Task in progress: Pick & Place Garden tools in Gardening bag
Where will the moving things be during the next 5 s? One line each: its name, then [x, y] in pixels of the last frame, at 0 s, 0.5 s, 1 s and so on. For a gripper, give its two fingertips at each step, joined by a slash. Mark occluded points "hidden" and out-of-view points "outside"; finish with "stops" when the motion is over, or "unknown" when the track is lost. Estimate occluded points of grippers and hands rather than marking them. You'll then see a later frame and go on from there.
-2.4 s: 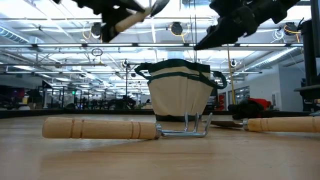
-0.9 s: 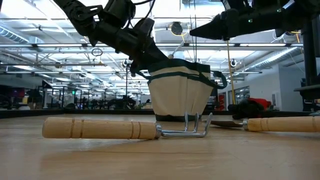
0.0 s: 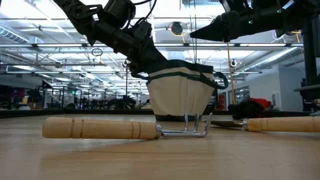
wooden-handled trowel: [270, 125] [270, 125] [270, 125] [270, 125] [270, 125] [273, 125] [251, 88] [228, 51] [206, 26] [185, 44] [181, 59]
robot's left gripper: [165, 68]/[169, 63] [166, 66]/[169, 60] [161, 35]/[161, 26] [158, 35]/[158, 26] [157, 38]/[157, 30] [156, 39]/[157, 30] [155, 41]/[156, 33] [154, 45]/[154, 36] [155, 41]/[154, 34] [162, 38]/[160, 31] [165, 57]/[166, 51]
robot's right gripper: [192, 35]/[192, 35] [193, 36]/[192, 36] [200, 24]/[196, 31] [209, 31]/[202, 43] [262, 90]/[254, 103] [260, 116]/[253, 122] [280, 137]/[269, 136] [252, 107]/[248, 107] [207, 14]/[205, 14] [189, 49]/[188, 47] [190, 67]/[188, 64]

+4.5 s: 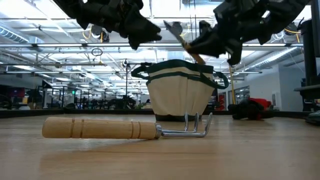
wooden-handled trowel: [185, 44] [181, 59] [181, 59] [181, 58] [181, 58] [181, 58] [181, 61] [176, 61] [173, 61] [173, 59] [171, 57]
beige and green gardening bag: [180, 90] [181, 90] [181, 90] [181, 90] [182, 90] [182, 90] [182, 90] [185, 89] [188, 89] [182, 90] [176, 91]
robot's left gripper: [162, 38]/[160, 31] [165, 57]/[166, 51] [167, 55]/[168, 48] [167, 54]/[170, 44] [167, 53]/[168, 50] [166, 57]/[166, 56] [160, 57]/[160, 57] [151, 52]/[151, 52] [150, 54]/[150, 54] [153, 49]/[153, 49] [150, 52]/[150, 52]
robot's right gripper: [189, 49]/[188, 47] [190, 67]/[188, 64] [190, 66]/[188, 63] [189, 65]/[187, 62] [187, 61]/[186, 58] [187, 61]/[186, 57] [192, 56]/[190, 50] [210, 64]/[209, 61] [219, 76]/[217, 73] [216, 74]/[216, 73] [203, 62]/[203, 62]

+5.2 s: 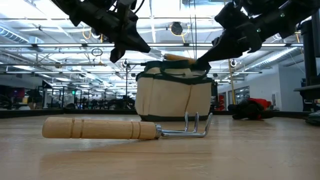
wooden-handled trowel: [170, 57] [165, 50] [158, 47] [150, 55] [158, 62] hidden hidden hidden hidden hidden hidden
beige and green gardening bag: [174, 91] [173, 91] [173, 91] [173, 90] [172, 90] [174, 90] [174, 90] [174, 90] [172, 89] [171, 89] [166, 89]
robot's left gripper: [150, 50]/[150, 50] [141, 49]/[141, 49] [132, 39]/[132, 39] [136, 47]/[136, 47] [155, 58]/[155, 58] [163, 62]/[163, 61] [158, 61]/[160, 59] [156, 50]/[155, 49] [154, 63]/[153, 63] [146, 64]/[144, 63] [135, 66]/[135, 66]

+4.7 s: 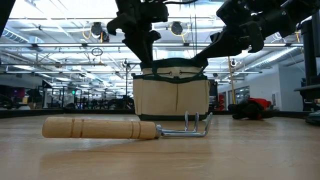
beige and green gardening bag: [171, 89] [163, 89] [163, 88] [163, 88] [159, 89] [161, 89] [158, 89] [151, 89] stops
robot's left gripper: [150, 64]/[147, 64] [135, 64]/[135, 64] [136, 66]/[136, 66] [132, 67]/[132, 67] [130, 66]/[130, 66] [131, 67]/[130, 67] [122, 66]/[118, 66] [116, 36]/[114, 35] [133, 27]/[130, 18] [143, 57]/[141, 46] [133, 118]/[133, 105]
robot's right gripper: [200, 55]/[200, 55] [199, 54]/[199, 54] [200, 54]/[200, 54] [199, 56]/[199, 56] [200, 56]/[200, 56] [199, 56]/[199, 56] [199, 54]/[197, 54] [195, 43]/[192, 44] [194, 29]/[191, 31] [191, 37]/[190, 39] [192, 39]/[190, 41]

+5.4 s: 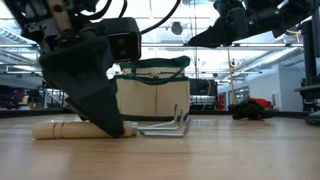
wooden-handled hand rake: [111, 128] [115, 127] [115, 127] [123, 128] [137, 111] [135, 102] [130, 105] [114, 120] [111, 123] [111, 123] [125, 75]
robot's left gripper: [125, 131]/[123, 122] [116, 99]/[112, 94] [106, 133]/[100, 131] [113, 134]/[109, 132] [133, 109]/[130, 104] [131, 86]/[129, 81] [122, 105]/[120, 103] [105, 126]/[100, 124] [108, 126]/[102, 124] [110, 128]/[103, 127] [120, 111]/[119, 110]
robot's right gripper: [192, 41]/[191, 43] [193, 42]/[191, 44] [194, 44]/[192, 47] [194, 45]/[192, 47] [194, 44]/[192, 47] [195, 47]/[193, 49] stops

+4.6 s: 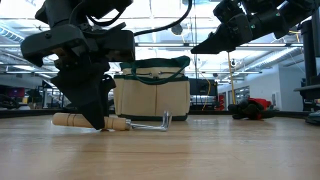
wooden-handled hand rake: [111, 123] [129, 63] [146, 18] [160, 34] [164, 50] [166, 60] [166, 60] [166, 60] [165, 60] [165, 61] [161, 57]
robot's left gripper: [110, 128]/[105, 127] [125, 91]/[125, 89] [148, 21]/[148, 19] [156, 39]/[155, 35] [153, 51]/[153, 50] [158, 38]/[158, 35] [161, 51]/[163, 41] [160, 57]/[162, 50] [157, 61]/[158, 55] [154, 64]/[154, 61] [155, 55]/[154, 52]
robot's right gripper: [196, 49]/[194, 51] [196, 49]/[194, 51] [196, 49]/[194, 51] [196, 49]/[194, 51] [197, 51]/[194, 53] [199, 56]/[196, 56] stops

